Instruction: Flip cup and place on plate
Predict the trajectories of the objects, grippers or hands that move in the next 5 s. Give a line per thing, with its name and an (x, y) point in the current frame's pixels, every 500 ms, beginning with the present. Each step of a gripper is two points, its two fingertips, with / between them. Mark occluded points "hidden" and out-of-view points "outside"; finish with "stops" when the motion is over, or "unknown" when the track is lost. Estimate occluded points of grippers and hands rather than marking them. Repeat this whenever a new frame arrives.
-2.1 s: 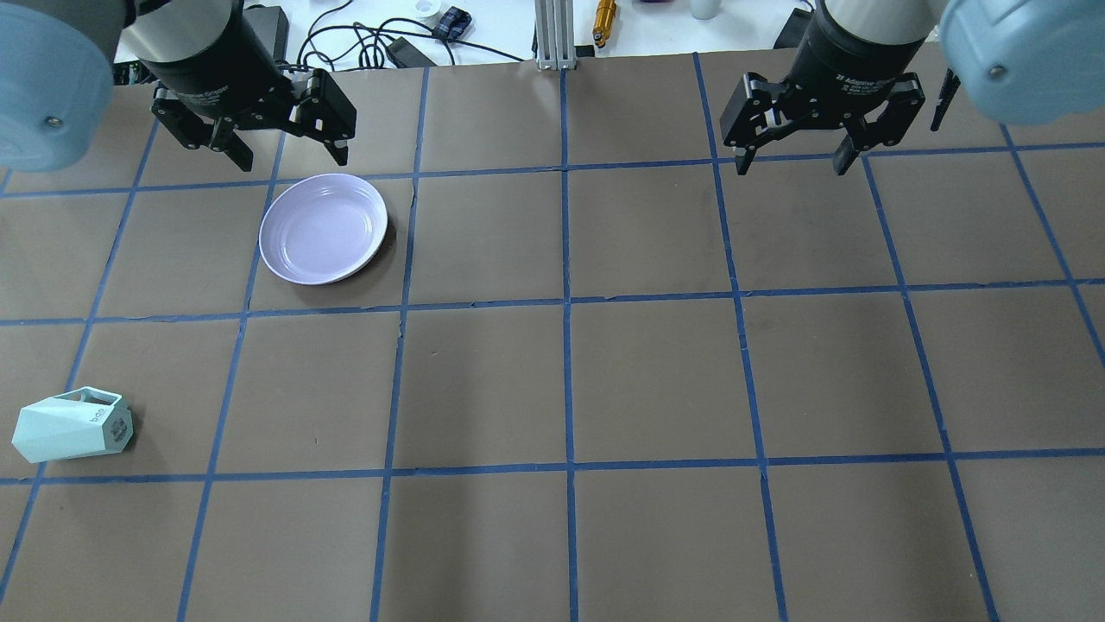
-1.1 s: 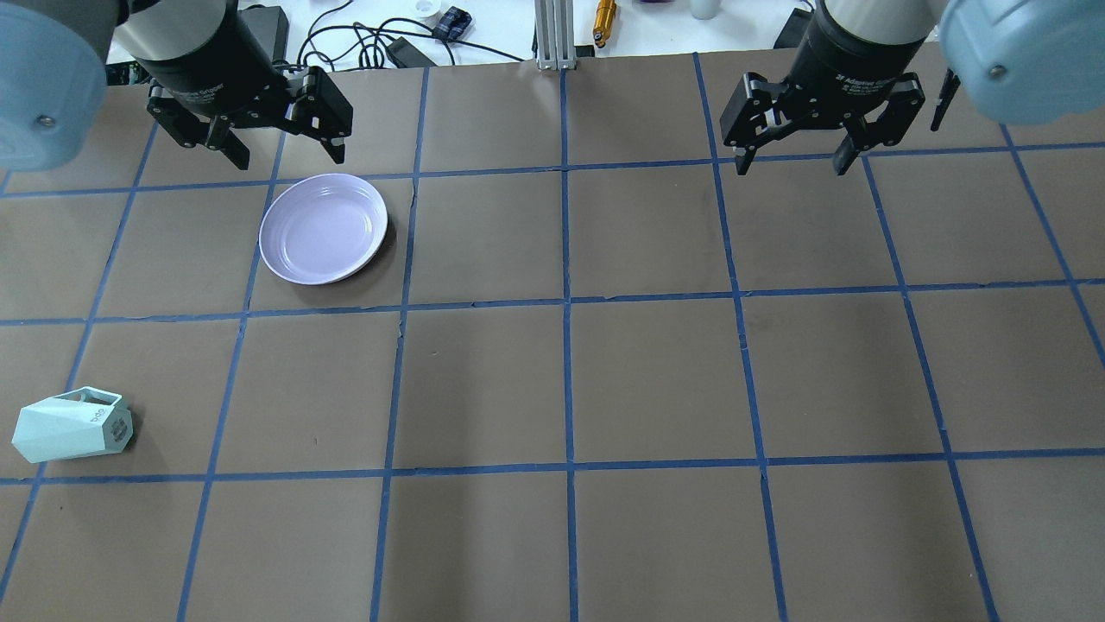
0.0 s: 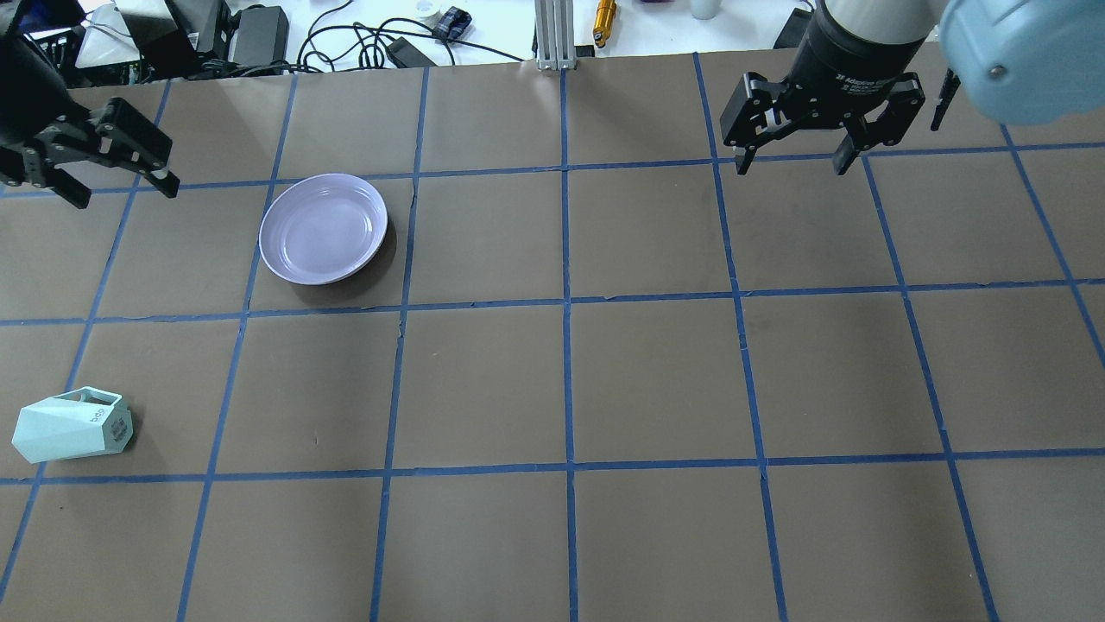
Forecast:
mint green faceted cup: (72, 425) (72, 425) (72, 425) (72, 425) (72, 425) (74, 425) (82, 426) (89, 420) (89, 376) (112, 306) (179, 252)
robot's left gripper: (93, 200)/(176, 191) outside/(53, 282) outside/(13, 354) outside/(3, 387) outside/(20, 402) (25, 429)/(45, 413) (52, 436)/(57, 426) (60, 424)/(60, 422) (58, 387)/(59, 386) (84, 303)/(87, 302) (173, 251)/(177, 251)

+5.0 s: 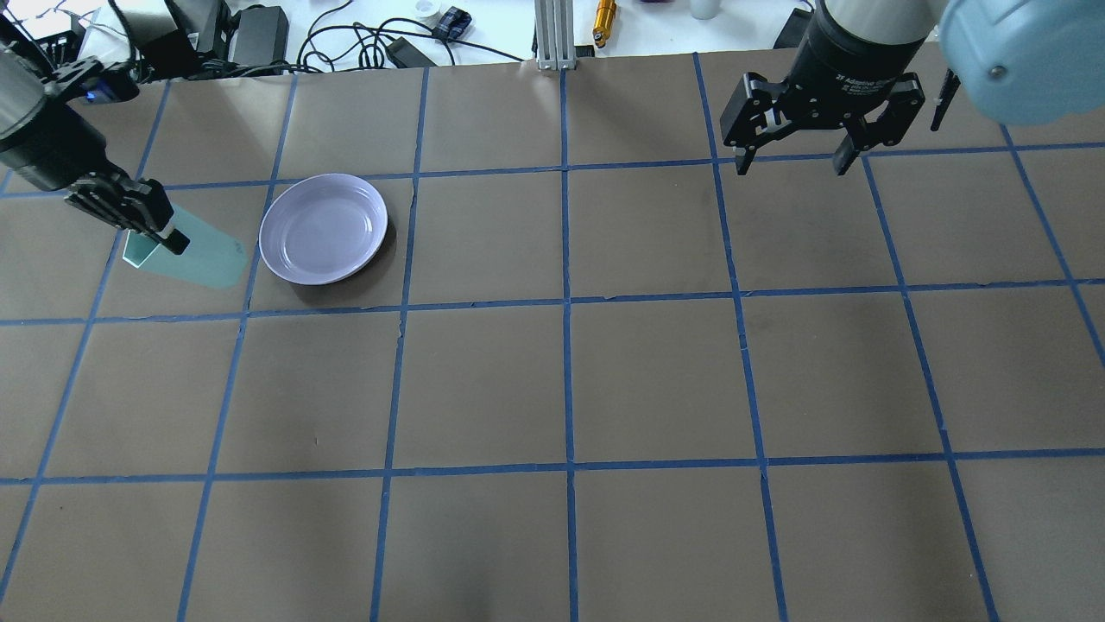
mint green faceted cup: (185, 247) (231, 227) (271, 213) (291, 216) (302, 220) (310, 224) stops
robot's left gripper: (180, 248)/(184, 248) (234, 228)/(238, 231) (278, 219)/(282, 222) (292, 223)/(296, 226) (306, 228)/(310, 231) (308, 229)/(314, 235) (283, 197)/(322, 232) (251, 189)/(302, 228) (213, 196)/(285, 226) (205, 214)/(293, 220) (214, 214)/(303, 211)

